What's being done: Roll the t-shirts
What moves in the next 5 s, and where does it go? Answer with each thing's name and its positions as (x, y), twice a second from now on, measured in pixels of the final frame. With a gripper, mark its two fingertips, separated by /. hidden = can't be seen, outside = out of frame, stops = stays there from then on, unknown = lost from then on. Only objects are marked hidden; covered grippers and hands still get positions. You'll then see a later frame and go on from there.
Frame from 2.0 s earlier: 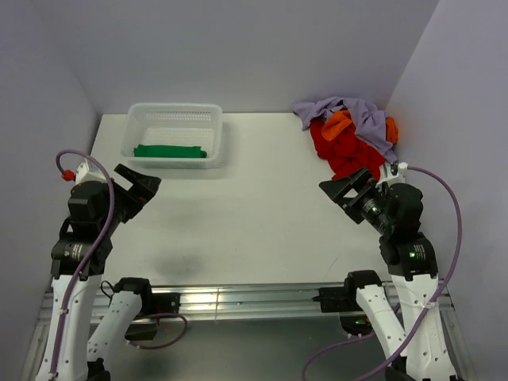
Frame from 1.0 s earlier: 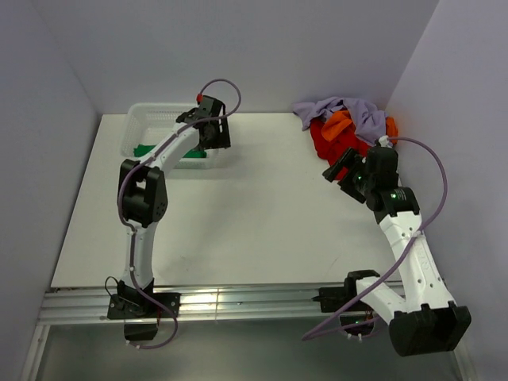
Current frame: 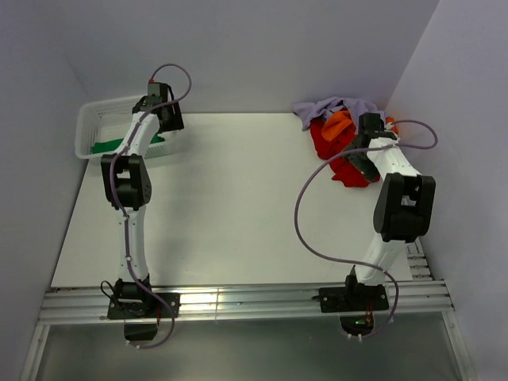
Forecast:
red t-shirt: (346, 152) (345, 153) (340, 153) (300, 131) (287, 202) (291, 217) (291, 217) (291, 217) (292, 217) (303, 214) (321, 210)
robot's left gripper: (162, 132)/(178, 129) (151, 125)/(174, 118) (141, 117)/(167, 105) (154, 130)/(180, 118) (181, 159)/(204, 152) (221, 196)/(245, 194) (201, 180)/(223, 170) (193, 180)/(214, 168) (195, 186)/(215, 174) (218, 190)/(239, 182) (234, 188)/(256, 185)
robot's right gripper: (348, 162)/(366, 178) (346, 179)/(346, 179) (340, 135)/(340, 135) (330, 78)/(330, 78) (321, 192)/(326, 198) (314, 199)/(330, 208) (268, 216)/(283, 214) (267, 222)/(277, 220) (292, 218)/(292, 218) (358, 191)/(358, 191) (387, 182)/(387, 182)

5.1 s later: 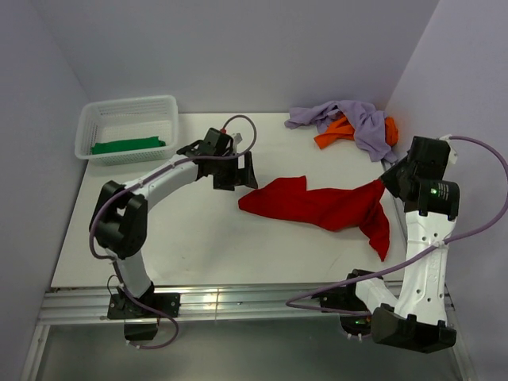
red t-shirt: (325, 209) (318, 211) (310, 213) (294, 220) (277, 228) (276, 229) (276, 229) (277, 229) (278, 229) (279, 221) (257, 191)
robot's left gripper: (235, 189)/(257, 186) (242, 199)/(258, 198) (237, 198)/(237, 198) (235, 168)/(235, 168) (206, 197)/(228, 191) (203, 260)/(222, 254) (214, 262)/(229, 257) (217, 266)/(228, 263) (225, 264)/(225, 264) (231, 219)/(231, 219) (202, 123)/(202, 123)
robot's right gripper: (386, 180)/(386, 180) (380, 180)/(380, 180) (357, 194)/(357, 194) (361, 186)/(361, 186) (354, 195)/(354, 195) (353, 197)/(353, 197) (351, 197)/(351, 197) (351, 197)/(351, 197) (351, 197)/(351, 197) (348, 193)/(348, 193) (338, 133)/(338, 133)

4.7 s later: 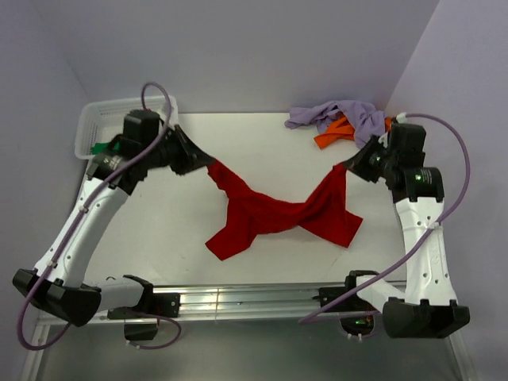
red t-shirt: (281, 213) (235, 172) (228, 215) (242, 252) (247, 229) (248, 205) (248, 200) stops
robot's left gripper: (214, 160)/(214, 160) (167, 120)/(167, 120) (79, 43)/(79, 43) (207, 153)/(207, 153) (225, 127)/(225, 127) (206, 114)/(222, 102) (207, 142)/(226, 131) (192, 190)/(213, 179) (169, 199)/(189, 186) (158, 200)/(177, 186) (161, 208)/(180, 194)
robot's right gripper: (344, 164)/(344, 164) (341, 140)/(341, 140) (382, 149)/(382, 149) (327, 193)/(327, 193) (326, 170)/(326, 170) (326, 133)/(338, 143) (314, 196)/(321, 199) (305, 236)/(314, 238) (305, 241)/(313, 242) (310, 239)/(310, 239) (324, 234)/(329, 237)

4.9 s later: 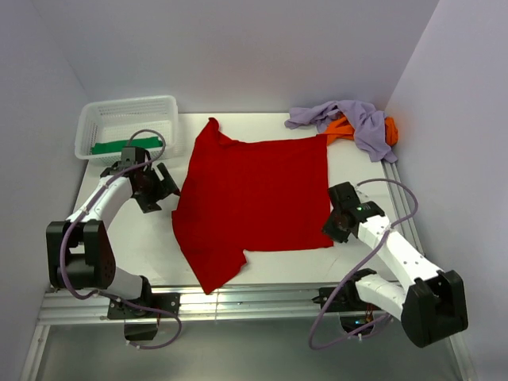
red t-shirt: (248, 200) (248, 200) (248, 200) (255, 201) stops
robot's left gripper: (161, 207)/(180, 194) (167, 213)/(183, 201) (181, 209)/(181, 209) (210, 206)/(233, 207) (162, 189)/(182, 177) (167, 186)/(182, 172) (176, 188)/(188, 176) (192, 180)/(202, 171) (198, 175)/(205, 169) (199, 175)/(205, 171) (197, 179)/(203, 175)
robot's right gripper: (325, 234)/(330, 237) (267, 207)/(274, 208) (238, 207)/(241, 207) (253, 217)/(254, 217) (228, 208)/(235, 209) (204, 201)/(212, 203) (217, 214)/(217, 214) (219, 215)/(219, 215) (221, 213)/(222, 213) (243, 201)/(245, 202) (255, 203)/(257, 204)

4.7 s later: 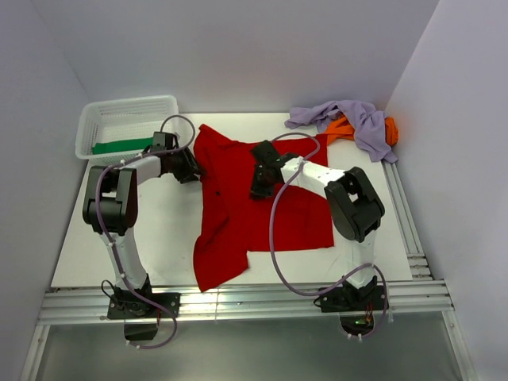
robot's left gripper: (198, 178)/(205, 173) (198, 179)/(203, 175) (202, 176)/(202, 176) (181, 180)/(181, 180) (168, 163)/(169, 163) (161, 175)/(175, 171) (182, 221)/(196, 215) (188, 236)/(201, 229) stops
robot's right gripper: (250, 198)/(252, 199) (255, 204)/(257, 204) (260, 205)/(261, 205) (265, 206)/(266, 206) (270, 209)/(270, 209) (271, 204)/(278, 205) (311, 227)/(317, 229) (313, 237)/(319, 238) (309, 243)/(315, 244) (311, 244)/(314, 244) (315, 235)/(315, 235)

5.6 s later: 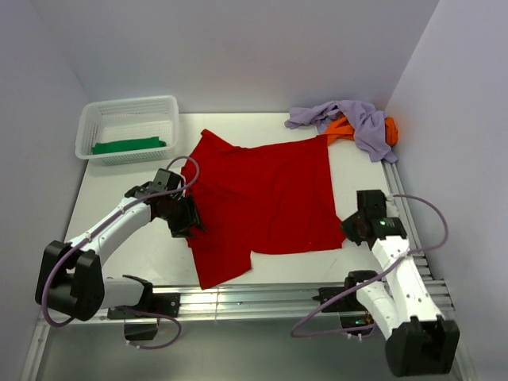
red t-shirt: (255, 203) (257, 204) (258, 204) (258, 204) (259, 203) (262, 200) (265, 196) stops
robot's left gripper: (193, 235)/(206, 229) (194, 245)/(206, 239) (193, 264)/(207, 259) (194, 287)/(207, 283) (206, 284)/(206, 284) (215, 260)/(215, 260) (202, 234)/(202, 234) (204, 211)/(204, 211) (202, 219)/(202, 219) (200, 226)/(200, 226) (200, 226)/(200, 226)
robot's right gripper: (343, 231)/(343, 231) (354, 242)/(354, 242) (356, 235)/(356, 235) (356, 234)/(356, 234) (356, 231)/(356, 231) (360, 227)/(360, 227) (361, 228)/(361, 228) (347, 192)/(347, 192) (352, 244)/(352, 244) (332, 217)/(332, 217) (344, 239)/(344, 239)

